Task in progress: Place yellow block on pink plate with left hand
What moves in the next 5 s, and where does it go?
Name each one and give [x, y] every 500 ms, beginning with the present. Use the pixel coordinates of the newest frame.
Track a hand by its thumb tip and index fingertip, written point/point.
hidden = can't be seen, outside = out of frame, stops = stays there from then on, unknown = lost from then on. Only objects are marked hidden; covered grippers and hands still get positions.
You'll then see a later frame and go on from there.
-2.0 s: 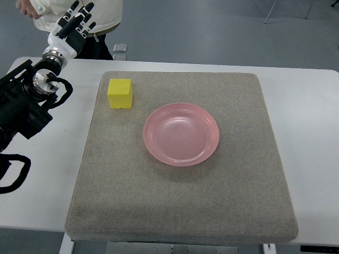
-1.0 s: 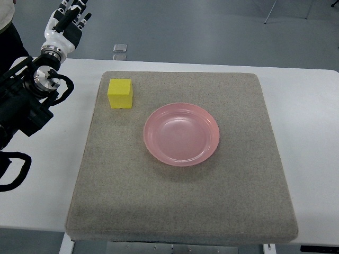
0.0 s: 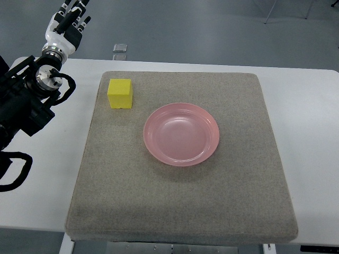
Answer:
black and white robot hand: [88, 0]/[71, 0] [92, 3]/[76, 1] [116, 25]/[101, 12] [140, 51]/[132, 19] [126, 72]/[137, 37] [112, 101]/[134, 71] [113, 102]/[134, 73] [117, 105]/[138, 77] [121, 109]/[142, 83] [122, 104]/[139, 84] [122, 99]/[135, 85]

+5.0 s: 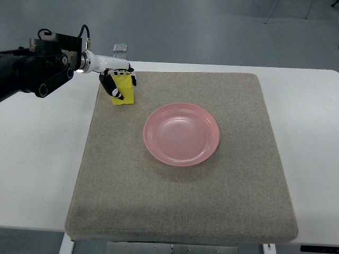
yellow block: [122, 89] [141, 95] [160, 100] [180, 105] [186, 114] [186, 120] [185, 122] stops
black and white robot hand: [122, 99]/[135, 85] [141, 104]/[154, 91] [159, 109]/[174, 97] [177, 114]/[193, 103] [183, 124]/[200, 114] [182, 129]/[199, 120] [181, 133]/[203, 121] [181, 132]/[209, 116] [182, 123]/[214, 104] [174, 107]/[205, 83] [158, 85]/[183, 59]

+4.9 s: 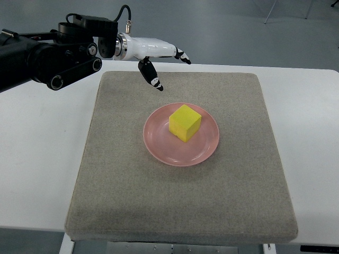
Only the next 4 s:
black and white robot hand: [162, 90]/[190, 63] [141, 63]/[151, 37] [120, 36]/[112, 11] [114, 15]/[96, 0] [109, 3]/[86, 0] [110, 3]/[89, 1] [109, 8]/[92, 10] [108, 12]/[96, 14] [111, 17]/[98, 19]

